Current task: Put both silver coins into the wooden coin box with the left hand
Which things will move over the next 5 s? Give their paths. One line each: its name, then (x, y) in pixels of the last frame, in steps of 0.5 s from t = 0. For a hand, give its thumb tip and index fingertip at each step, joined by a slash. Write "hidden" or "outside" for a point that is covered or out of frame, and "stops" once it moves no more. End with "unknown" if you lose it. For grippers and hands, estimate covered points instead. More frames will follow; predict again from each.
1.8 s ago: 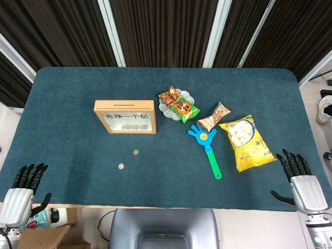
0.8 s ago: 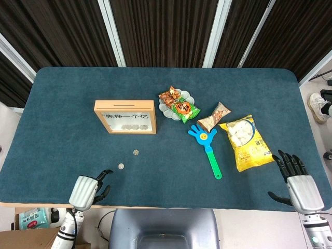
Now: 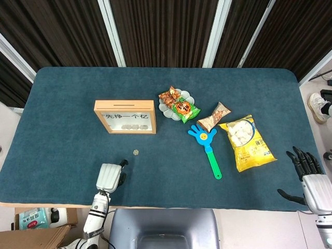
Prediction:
silver coin: hidden hidden (121, 166) (121, 166) (121, 166) (121, 166) (121, 165) (121, 164) (121, 162) (114, 140) (111, 116)
left robot hand: (125, 173)/(127, 164) (122, 172)/(124, 166) (120, 171)/(122, 167) (119, 171)/(122, 167) (119, 169)/(122, 165) (119, 168)/(121, 164) (120, 167)/(121, 163) (121, 165)/(122, 162) (121, 163)/(121, 161) (114, 141)/(115, 139) (110, 117)/(111, 115)

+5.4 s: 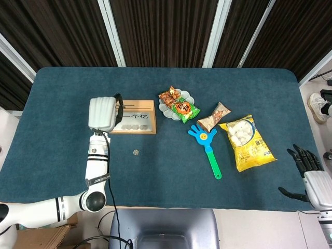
silver coin: (122, 107) (123, 104) (124, 103) (125, 104) (129, 118) (132, 127) stops
left robot hand: (121, 107)/(122, 105) (122, 105)/(123, 102) (123, 104)/(124, 102) (124, 105)/(124, 103) (128, 108)/(129, 96) (133, 133)/(136, 118) (136, 159)/(140, 148) (139, 162)/(141, 153) (139, 157)/(141, 149) (137, 156)/(139, 150) (136, 156)/(138, 151)

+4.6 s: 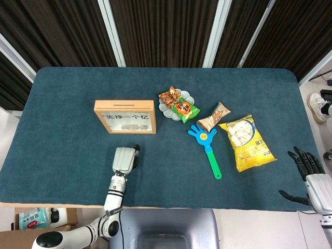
silver coin: (136, 152) (136, 152) (136, 152) (136, 152) hidden hidden hidden hidden (134, 132) (127, 110) (125, 102)
left robot hand: (137, 156)/(139, 150) (136, 156)/(138, 151) (135, 155)/(137, 151) (135, 154)/(137, 150) (134, 153)/(135, 150) (133, 152)/(134, 150) (133, 151)/(134, 149) (134, 148)/(134, 145) (135, 133)/(135, 130) (127, 111)/(128, 109) (125, 103)/(125, 100)
right robot hand: (280, 191)/(288, 151) (279, 191)/(288, 151) (279, 191)/(287, 151) (279, 191)/(287, 151) (279, 191)/(287, 151) (278, 191)/(286, 151) (278, 191)/(286, 151) (277, 191)/(285, 152) (274, 191)/(281, 152) (278, 190)/(286, 150) (279, 189)/(288, 149)

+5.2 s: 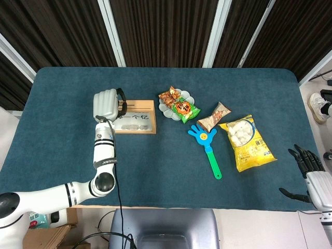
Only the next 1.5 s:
silver coin: (125, 102) (125, 104) (127, 121) (129, 128)
left robot hand: (125, 103)/(125, 101) (125, 105)/(126, 103) (125, 104)/(125, 95) (116, 123)/(118, 104)

